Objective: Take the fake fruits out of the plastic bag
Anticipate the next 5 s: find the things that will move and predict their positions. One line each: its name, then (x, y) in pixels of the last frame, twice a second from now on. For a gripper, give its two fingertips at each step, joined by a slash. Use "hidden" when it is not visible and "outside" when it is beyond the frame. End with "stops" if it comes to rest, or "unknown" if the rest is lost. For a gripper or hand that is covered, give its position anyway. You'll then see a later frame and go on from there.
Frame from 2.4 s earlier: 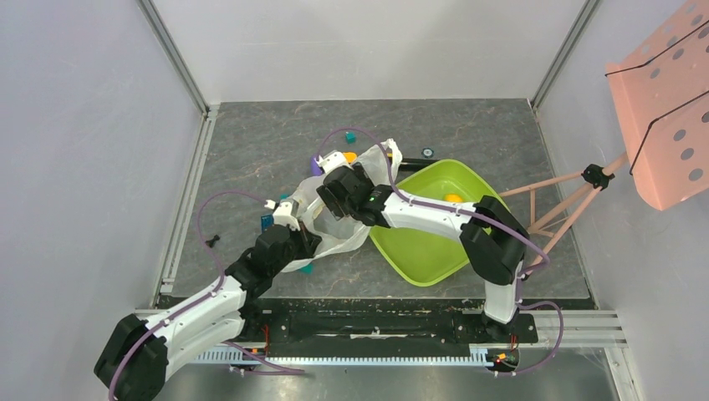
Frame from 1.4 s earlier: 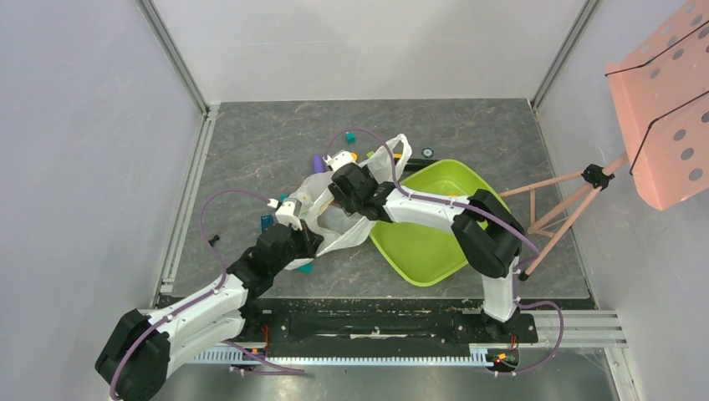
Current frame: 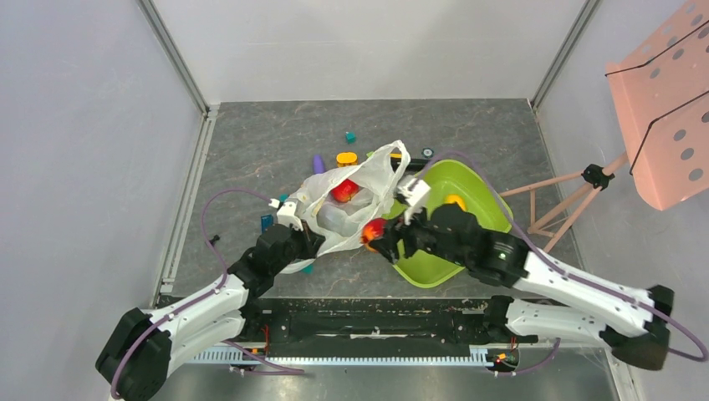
red pomegranate: (374, 233) (401, 228) (418, 224) (422, 225) (421, 228) hidden hidden (411, 224) stops
robot's right gripper: (370, 239)/(388, 222) (418, 224)/(442, 218) (419, 223)/(441, 218) (416, 226)/(441, 220) (416, 219)/(442, 212) (364, 247)/(383, 228) (332, 217)/(347, 204) (336, 203)/(350, 194) (328, 191)/(353, 179) stops

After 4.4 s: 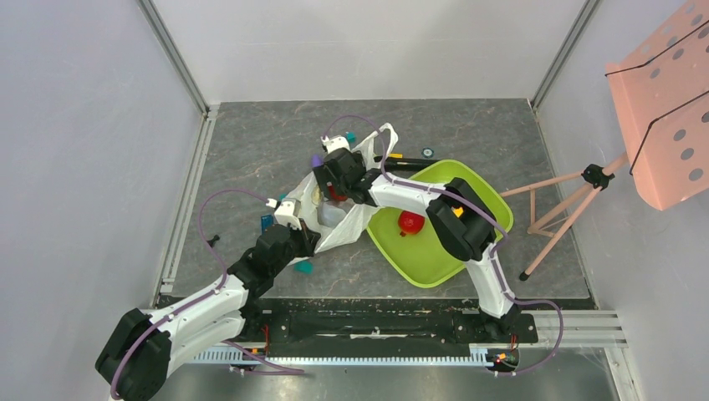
red apple: (338, 191) (340, 192) (340, 193) (334, 211) (347, 228) (379, 233) (411, 239) (432, 243) stops
robot's left gripper: (319, 233)/(319, 233) (319, 233)/(319, 233) (319, 233)/(319, 233) (319, 233)/(319, 233) (319, 233)/(319, 233) (319, 233)/(319, 233) (318, 233)/(318, 233) (318, 233)/(318, 233) (300, 226)/(300, 226) (280, 218)/(280, 218) (275, 208)/(275, 208)
robot's right gripper: (328, 188)/(355, 177) (332, 190)/(355, 181) (326, 189)/(349, 178) (314, 225)/(333, 207) (349, 239)/(368, 218) (412, 235)/(439, 229) (416, 244)/(447, 237) (411, 220)/(442, 212) (332, 239)/(351, 217) (330, 211)/(343, 201) (320, 211)/(331, 202)

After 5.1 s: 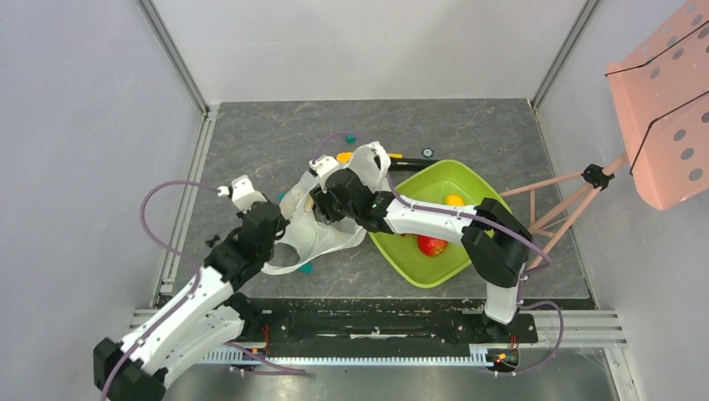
white plastic bag: (330, 208) (329, 209) (330, 209) (332, 207) (334, 204) (333, 201) (337, 206) (341, 208) (345, 211) stops
yellow pear: (309, 204) (310, 203) (313, 202) hidden hidden (322, 204) (322, 200) (326, 200) (331, 206) (332, 216) (330, 217)
purple stick-shaped toy: (322, 176) (322, 176) (322, 176) (328, 176) (339, 174) stops
robot's left gripper: (275, 206)/(276, 206) (265, 210)/(277, 200) (281, 205)/(293, 196) (296, 196)/(296, 196) (314, 189)/(314, 189) (315, 186)/(315, 186) (305, 194)/(305, 194) (303, 189)/(303, 189) (308, 181)/(308, 181) (308, 198)/(308, 198) (309, 200)/(309, 200)
robot's right gripper: (320, 209)/(332, 200) (319, 209)/(333, 197) (324, 217)/(336, 203) (326, 221)/(340, 201) (320, 216)/(335, 189) (313, 208)/(327, 183) (337, 217)/(345, 203) (342, 229)/(350, 215) (352, 226)/(364, 212) (341, 208)/(365, 193) (326, 198)/(350, 189)

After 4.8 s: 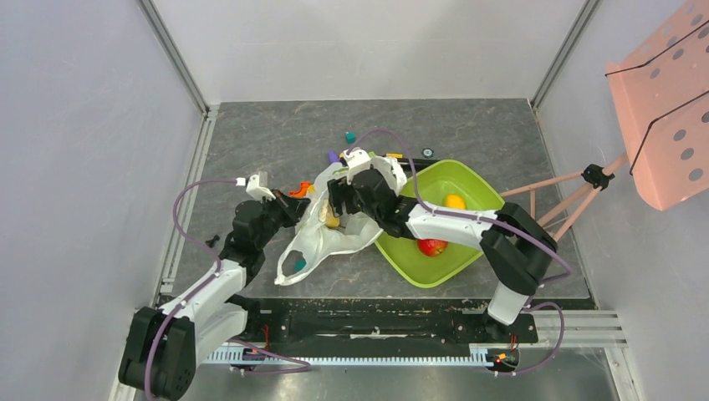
red apple: (432, 243) (432, 243) (432, 243) (432, 243) (432, 243) hidden hidden (432, 243) (432, 243) (450, 237) (463, 234)
dark purple round fruit: hidden hidden hidden hidden (342, 194) (333, 219) (325, 237) (340, 210) (404, 220) (417, 241) (421, 253)
robot's right gripper: (330, 198)/(353, 188) (325, 201)/(349, 193) (318, 196)/(344, 188) (318, 195)/(338, 188) (333, 193)/(354, 185) (325, 222)/(341, 208) (317, 245)/(331, 226) (327, 219)/(344, 196) (401, 222)/(423, 211) (409, 247)/(430, 238) (411, 254)/(434, 245)

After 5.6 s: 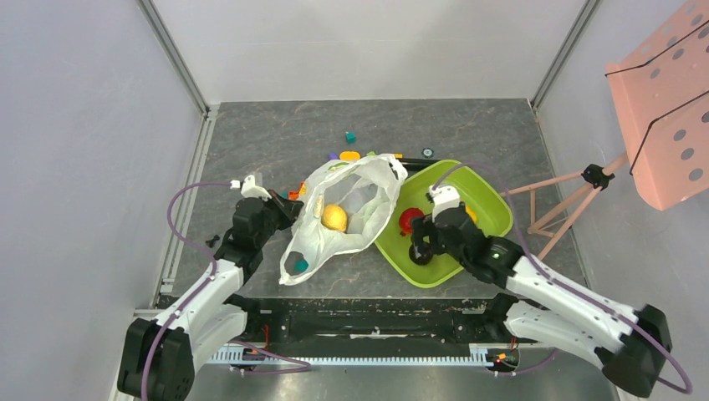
white plastic bag: (342, 212) (342, 212) (342, 212) (341, 212) (339, 209) (338, 206) (338, 207) (350, 205) (351, 203) (336, 207) (323, 214)
yellow pear: (335, 218) (335, 218) hidden (336, 220) (336, 221) (336, 218) (337, 209) (330, 239) (387, 220) (417, 225) (430, 233)
robot's left gripper: (301, 202)/(301, 202) (303, 203)/(303, 203) (304, 203)/(304, 203) (306, 205)/(306, 205) (309, 206)/(309, 206) (309, 206)/(309, 206) (309, 205)/(309, 205) (311, 190)/(311, 190) (313, 178)/(313, 178) (270, 178)/(270, 178) (251, 187)/(251, 187)
robot's right gripper: (412, 238)/(442, 228) (383, 185)/(412, 166) (325, 225)/(339, 209) (332, 230)/(351, 210) (324, 222)/(346, 203) (321, 224)/(341, 207) (322, 211)/(340, 196) (312, 241)/(328, 218) (372, 230)/(395, 213) (412, 216)/(437, 207) (421, 230)/(445, 222)

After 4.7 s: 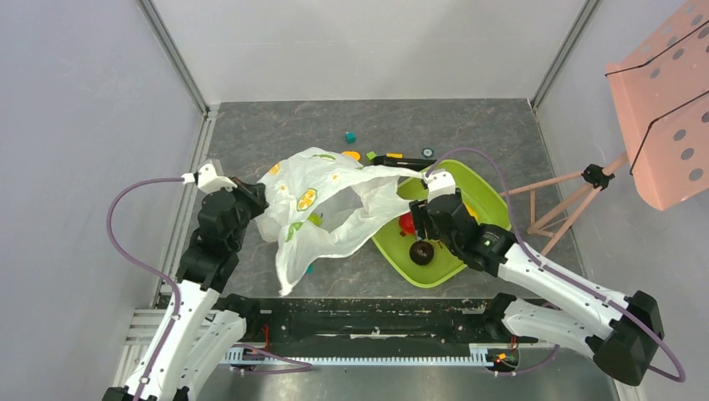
white plastic bag: (330, 208) (319, 217) (319, 216) (316, 213) (314, 210) (316, 207) stops
yellow pear: (428, 227) (431, 236) (434, 240) hidden hidden hidden (435, 245) stops
robot's left gripper: (262, 184)/(262, 184) (253, 184)/(253, 184) (272, 178)/(272, 178) (280, 183)/(280, 183) (279, 189)/(279, 189) (275, 190)/(275, 190) (277, 192)/(277, 192) (280, 193)/(280, 193) (280, 194)/(280, 194) (280, 194)/(280, 194) (276, 197)/(286, 191)
robot's right gripper: (416, 220)/(441, 212) (421, 233)/(447, 224) (419, 222)/(452, 213) (377, 232)/(401, 211) (321, 244)/(339, 222) (300, 230)/(321, 206) (299, 224)/(318, 202) (295, 222)/(313, 201) (310, 220)/(323, 206) (329, 212)/(343, 196) (322, 217)/(333, 200)

